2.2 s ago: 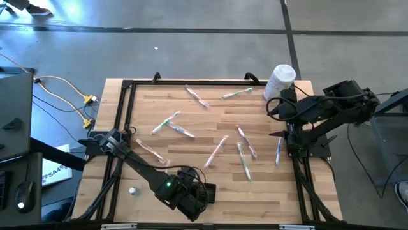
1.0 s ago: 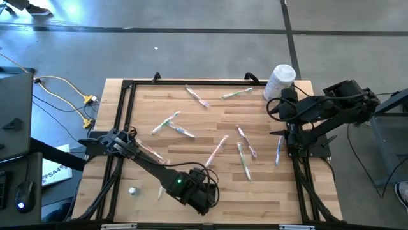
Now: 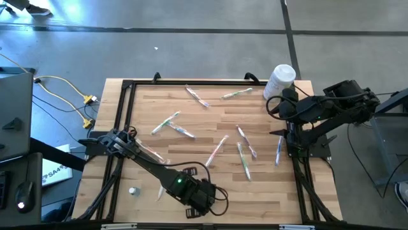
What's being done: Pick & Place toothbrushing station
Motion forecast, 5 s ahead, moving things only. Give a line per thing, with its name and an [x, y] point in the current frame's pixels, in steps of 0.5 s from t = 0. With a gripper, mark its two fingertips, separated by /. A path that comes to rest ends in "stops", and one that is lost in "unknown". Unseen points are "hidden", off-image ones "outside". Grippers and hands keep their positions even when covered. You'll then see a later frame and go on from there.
robot's left gripper: [197, 190]/[198, 195] [197, 191]/[197, 196] [198, 193]/[197, 197] [198, 193]/[197, 197] [197, 194]/[196, 198] [197, 193]/[196, 198] [197, 193]/[197, 200] [199, 192]/[199, 199] [199, 188]/[199, 195] [202, 172]/[205, 178] [195, 150]/[200, 155]
robot's right gripper: [269, 133]/[268, 115] [267, 130]/[268, 113] [267, 130]/[269, 113] [267, 130]/[268, 113] [267, 130]/[268, 113] [267, 130]/[268, 113] [267, 130]/[268, 113] [267, 130]/[268, 113] [268, 130]/[269, 113] [272, 130]/[273, 112] [283, 126]/[283, 109]

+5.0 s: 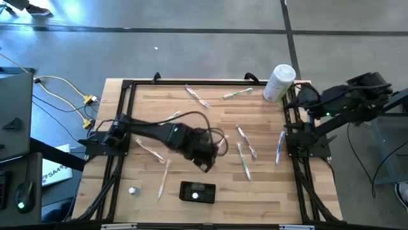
robot's left gripper: [195, 150]/[200, 155] [195, 111]/[199, 116] [160, 105]/[163, 110] [161, 119]/[164, 123] [161, 118]/[164, 121] [162, 116]/[166, 120] [160, 116]/[167, 123] [160, 120]/[167, 128] [159, 124]/[164, 131] [159, 129]/[160, 131] [156, 130]/[156, 131]
robot's right gripper: [283, 126]/[283, 109] [282, 115]/[285, 99] [281, 114]/[286, 100] [272, 109]/[280, 95] [268, 111]/[275, 96] [266, 111]/[275, 96] [264, 112]/[273, 97] stops

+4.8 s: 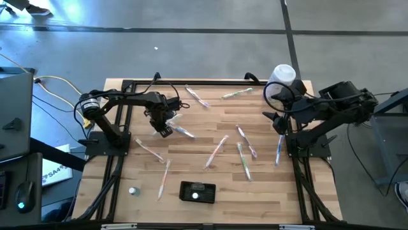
green wrapped toothbrush: [167, 125] [168, 119] [181, 103] [204, 102] [221, 116] [226, 128] [227, 134] [226, 132] [227, 135] [240, 129] [270, 128]
robot's left gripper: [158, 130]/[158, 131] [158, 128]/[158, 129] [183, 108]/[183, 108] [212, 114]/[213, 115] [230, 125]/[230, 126] [230, 134]/[230, 135] [230, 139]/[230, 140] [230, 139]/[230, 139] [229, 136]/[229, 137] [228, 133]/[229, 142] [224, 135]/[225, 145]
robot's right gripper: [263, 113]/[271, 98] [262, 110]/[272, 96] [257, 105]/[267, 92] [246, 108]/[250, 90] [229, 121]/[232, 101] [226, 132]/[224, 112] [219, 133]/[218, 121] [223, 132]/[221, 122] [223, 130]/[223, 130] [234, 127]/[234, 126] [267, 127]/[267, 127]

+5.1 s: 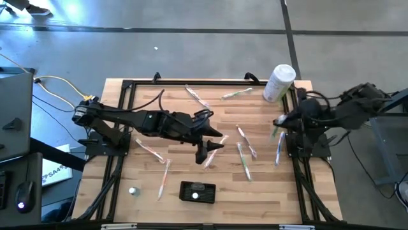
green wrapped toothbrush: [277, 128] [260, 142] [224, 171] [218, 181] [214, 187] [211, 188] [209, 190] stops
robot's left gripper: [222, 135]/[223, 145] [201, 139]/[201, 148] [193, 143]/[193, 152] [189, 148]/[189, 158] [183, 152]/[186, 162] [175, 161]/[178, 171] [177, 165]/[181, 175] [179, 165]/[182, 175] [179, 162]/[182, 172] stops
robot's right gripper: [272, 124]/[272, 124] [259, 135]/[259, 135] [224, 167]/[224, 166] [218, 177]/[219, 176] [212, 184]/[212, 183] [209, 182]/[209, 182] [205, 186]/[205, 186] [203, 184]/[203, 183] stops

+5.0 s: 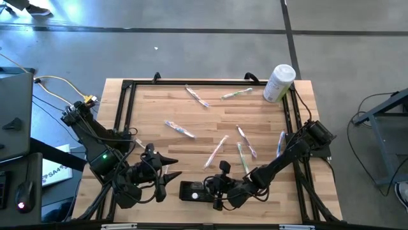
robot's left gripper: [179, 161]/[182, 171] [179, 161]/[182, 172] [179, 161]/[182, 172] [179, 161]/[182, 172] [178, 169]/[180, 180] [159, 144]/[163, 153] [153, 120]/[157, 129] [168, 111]/[171, 120] [172, 113]/[175, 120] [178, 116]/[178, 124] [178, 124]/[177, 131]
robot's right gripper: [202, 183]/[202, 183] [202, 184]/[202, 182] [201, 187]/[203, 180] [202, 187]/[204, 176] [209, 180]/[211, 169] [220, 167]/[222, 156] [224, 150]/[227, 140] [231, 123]/[234, 114] [255, 113]/[257, 104] [257, 109]/[260, 100] [256, 104]/[259, 95]

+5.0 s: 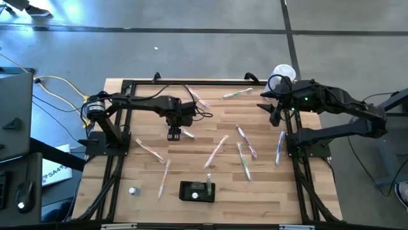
blue wrapped toothbrush: [180, 129] [180, 131] [181, 133] [182, 133] [187, 112] [213, 110] [220, 113] [227, 117] [232, 118] stops
robot's left gripper: [178, 124]/[177, 131] [176, 126]/[175, 134] [174, 131]/[173, 133] [177, 133]/[177, 134] [182, 110]/[182, 110] [211, 102]/[211, 103] [228, 108]/[227, 109] stops
robot's right gripper: [256, 104]/[259, 95] [250, 99]/[253, 91] [246, 99]/[249, 90] [246, 98]/[249, 90] [249, 90]/[253, 83] [248, 91]/[246, 87] [243, 93]/[237, 92] [234, 97]/[228, 95] [233, 99]/[226, 96] [231, 103]/[224, 100] [234, 101]/[228, 99]

